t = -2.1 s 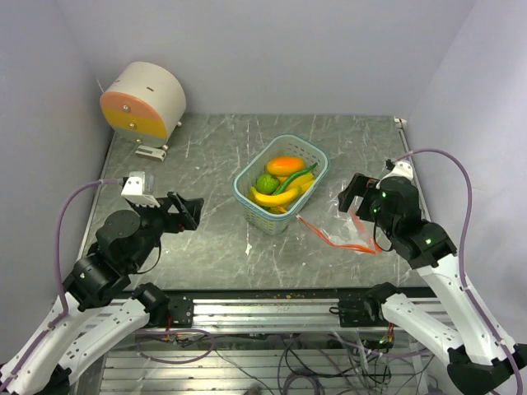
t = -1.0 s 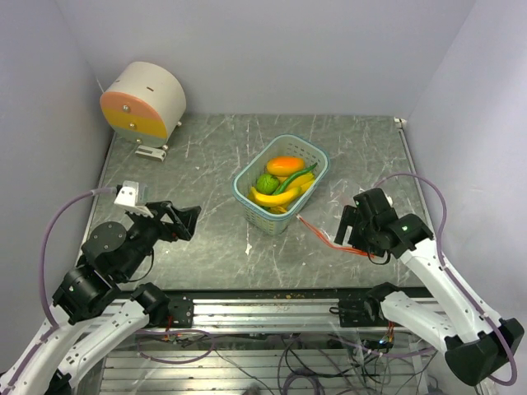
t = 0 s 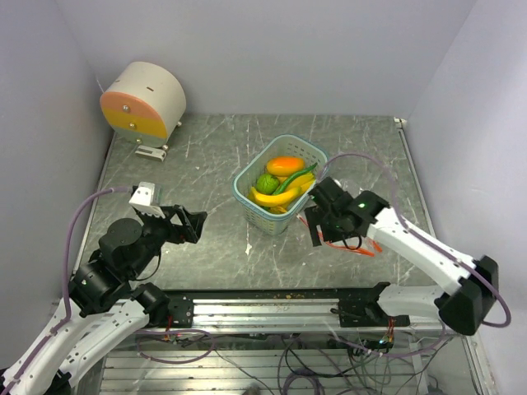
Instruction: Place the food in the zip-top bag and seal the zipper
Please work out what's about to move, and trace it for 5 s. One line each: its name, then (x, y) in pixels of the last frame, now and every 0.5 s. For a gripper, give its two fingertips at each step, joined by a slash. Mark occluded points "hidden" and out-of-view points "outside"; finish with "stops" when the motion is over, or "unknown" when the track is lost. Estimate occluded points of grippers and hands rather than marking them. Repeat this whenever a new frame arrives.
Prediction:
clear zip-top bag with orange zipper: (344, 219) (341, 215) (337, 211) (334, 207) (295, 193) (290, 177) (285, 168) (282, 167) (278, 167) (276, 167) (261, 173)
robot's left gripper: (178, 207)/(206, 212) (177, 208)/(204, 213) (175, 211)/(202, 216) (176, 210)/(203, 213) (217, 201)/(236, 206) (246, 204)/(260, 211) (253, 204)/(263, 217) (261, 208)/(273, 218) (266, 201)/(279, 212) (268, 197)/(281, 208) (273, 202)/(273, 202)
robot's right gripper: (316, 241)/(341, 235) (310, 236)/(330, 231) (330, 236)/(332, 236) (313, 207)/(314, 207) (261, 196)/(262, 196) (258, 175)/(259, 175) (266, 167)/(267, 167) (261, 169)/(262, 169) (257, 171)/(258, 171) (256, 175)/(257, 175) (263, 179)/(264, 179)

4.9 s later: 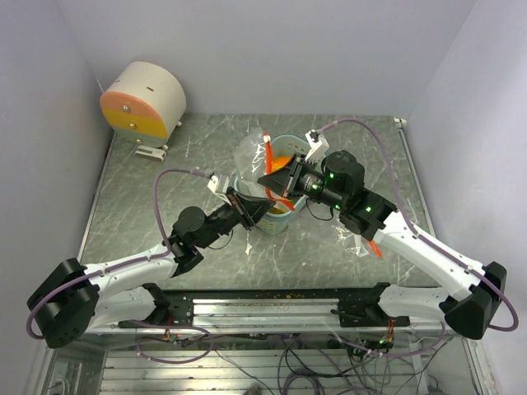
clear zip-top bag with orange zipper: (262, 171) (259, 177) (255, 179) (253, 180) (259, 179) (271, 180) (276, 182) stops
robot's left gripper: (275, 202)/(275, 202) (268, 203)/(268, 203) (268, 207)/(268, 207) (264, 210)/(264, 210) (263, 213)/(263, 213) (258, 218)/(258, 218) (245, 190)/(257, 197) (254, 174)/(268, 178) (252, 178)/(266, 181) (259, 181)/(261, 181) (243, 187)/(259, 192)
robot's right gripper: (259, 179)/(260, 179) (272, 188)/(281, 186) (271, 201)/(279, 196) (263, 200)/(269, 194) (262, 199)/(265, 197) (270, 195)/(271, 195) (269, 206)/(269, 206) (269, 208)/(269, 207) (269, 207)/(270, 206) (270, 206)/(271, 206) (275, 203)/(276, 203)

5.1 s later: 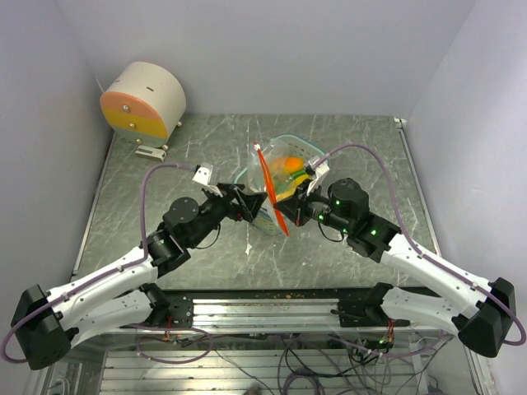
clear zip-top bag with orange zipper: (277, 184) (277, 184) (276, 184) (274, 182) (269, 183) (265, 188) (268, 184) (273, 174) (275, 159) (271, 160) (270, 165)
robot's left gripper: (245, 186)/(266, 195) (251, 180)/(273, 187) (256, 183)/(276, 188) (261, 183)/(261, 183) (251, 189)/(251, 189) (253, 192)/(253, 192) (257, 196)/(257, 196) (229, 193)/(251, 204) (247, 187)/(268, 200) (252, 186)/(271, 196) (246, 179)/(264, 183)
robot's right gripper: (275, 204)/(276, 203) (274, 205)/(275, 204) (274, 206)/(275, 205) (278, 204)/(278, 203) (297, 199)/(298, 199) (274, 207)/(287, 198) (275, 195)/(278, 193) (299, 182)/(300, 182) (282, 165)/(283, 165) (278, 167)/(279, 167) (273, 174)/(274, 174)

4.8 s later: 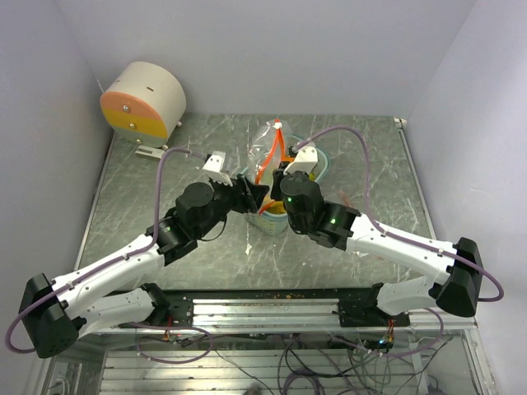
clear zip-top bag with orange zipper: (270, 163) (268, 169) (226, 164) (200, 168) (201, 188) (202, 198) stops
light blue plastic basket: (281, 183) (281, 183) (281, 183) (281, 183) (281, 183) (281, 183) (281, 183) (281, 182) (284, 175) (286, 170) (287, 170)
yellow banana: (275, 197) (275, 197) hidden hidden hidden hidden (275, 197) (275, 197) (278, 191) (280, 186) (282, 187)
orange mango: (285, 165) (285, 165) (285, 165) (285, 165) (285, 165) (285, 165) (285, 165) (285, 165) (287, 158) (289, 153) (292, 153)
round bumpy green fruit: (267, 184) (267, 184) hidden hidden hidden (267, 184) (267, 184) (267, 183) (270, 176) (272, 171) (273, 172)
robot's left gripper: (250, 183)/(268, 188) (247, 177)/(248, 177) (208, 165)/(208, 165) (161, 180)/(161, 180) (187, 206)/(187, 206) (180, 203)/(180, 203) (179, 201)/(179, 201) (177, 200)/(177, 200) (177, 200)/(177, 200) (178, 200)/(178, 200) (184, 201)/(184, 201)
robot's right gripper: (274, 171)/(276, 171) (273, 176)/(275, 176) (276, 171)/(277, 171) (218, 196)/(220, 196) (218, 213)/(238, 204) (252, 171)/(281, 169) (262, 159)/(288, 163) (271, 157)/(293, 170) (273, 155)/(288, 168) (287, 171)/(288, 172) (272, 167)/(294, 169)

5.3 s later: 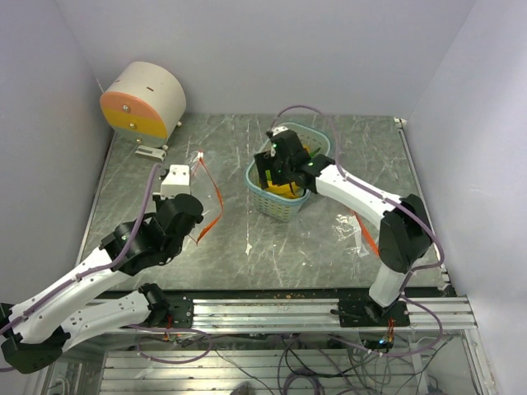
clear zip-top bag with orange zipper: (199, 197) (198, 198) (197, 199) (203, 202) (205, 201) (213, 201) (219, 199) (221, 195) (221, 190) (214, 196) (207, 204)
light blue plastic basket: (287, 170) (286, 177) (287, 183) stops
yellow squash: hidden hidden hidden hidden (275, 177) (271, 176) (260, 184) (241, 197) (233, 183) (214, 194) (206, 206)
green chili pepper: (298, 165) (284, 159) (268, 153) (278, 177) stops
yellow banana: (282, 188) (287, 194) (292, 197) (293, 195) (293, 194) (293, 193) stops
orange mango: (293, 153) (294, 160) hidden hidden hidden hidden (296, 167) stops
small dark yellow fruit: (287, 194) (274, 197) (264, 197) (264, 197) (264, 197) (264, 197) hidden hidden (264, 197) hidden (264, 197)
robot's left gripper: (180, 202)/(180, 202) (178, 203)/(178, 203) (178, 204)/(178, 204) (184, 205)/(184, 205) (188, 205)/(188, 205) (194, 205)/(194, 205) (206, 199)/(206, 199) (207, 199)/(207, 199) (202, 194)/(202, 194) (195, 198)/(195, 198) (187, 203)/(187, 203)
robot's right gripper: (261, 181)/(283, 174) (267, 197)/(276, 193) (271, 183)/(277, 181) (276, 178)/(282, 176) (270, 174)/(277, 172) (265, 163)/(270, 159) (253, 181)/(253, 176) (238, 191)/(237, 185) (219, 177)/(224, 173) (205, 194)/(226, 176) (250, 159)/(273, 152)

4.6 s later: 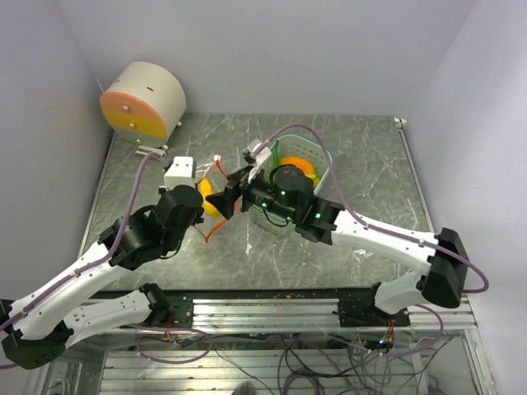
clear zip-top bag with orange zipper: (212, 198) (206, 206) (208, 210) (208, 211) (209, 211) (216, 210) (225, 210) (229, 210) (228, 212) (225, 210) (221, 207)
yellow squash: (209, 198) (205, 208) (207, 214) (207, 214) (208, 214) (215, 213) (224, 214) (231, 211) (229, 215) stops
green chili pepper: (279, 177) (279, 177) (279, 177) (276, 177) (293, 165) (283, 164) (261, 169) (239, 187) (233, 198) stops
robot's left gripper: (193, 198)/(193, 198) (188, 203)/(188, 203) (189, 206)/(189, 206) (188, 207)/(188, 207) (190, 207)/(190, 207) (200, 205)/(200, 205) (206, 204)/(206, 204) (212, 200)/(212, 200) (214, 200)/(214, 200) (217, 201)/(217, 201) (211, 192)/(211, 192)
robot's right gripper: (206, 196)/(226, 177) (269, 151)/(291, 149) (268, 172)/(287, 170) (271, 166)/(273, 166) (291, 150)/(293, 150) (276, 148)/(278, 146) (257, 155)/(259, 153) (232, 175)/(234, 173) (226, 184)/(229, 182) (216, 199)/(218, 197) (215, 194)/(218, 192)

